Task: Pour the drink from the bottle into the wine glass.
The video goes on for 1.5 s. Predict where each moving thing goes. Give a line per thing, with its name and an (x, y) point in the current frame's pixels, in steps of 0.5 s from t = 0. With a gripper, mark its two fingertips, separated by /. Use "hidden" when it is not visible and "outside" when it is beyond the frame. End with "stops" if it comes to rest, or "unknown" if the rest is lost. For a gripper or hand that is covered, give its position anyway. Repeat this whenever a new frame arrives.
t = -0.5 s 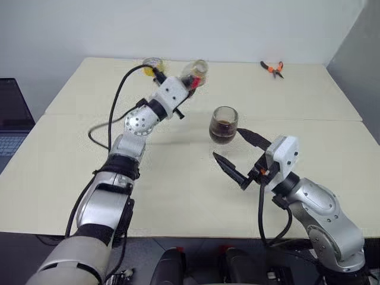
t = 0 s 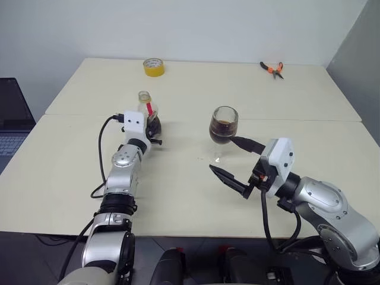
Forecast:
left gripper: (139, 112)/(156, 112) (132, 114)/(149, 114) (126, 123)/(149, 122) (118, 136)/(151, 135)
right gripper: (209, 165)/(229, 137) (206, 168)/(224, 139) (211, 169)/(229, 141) (220, 170)/(241, 144)

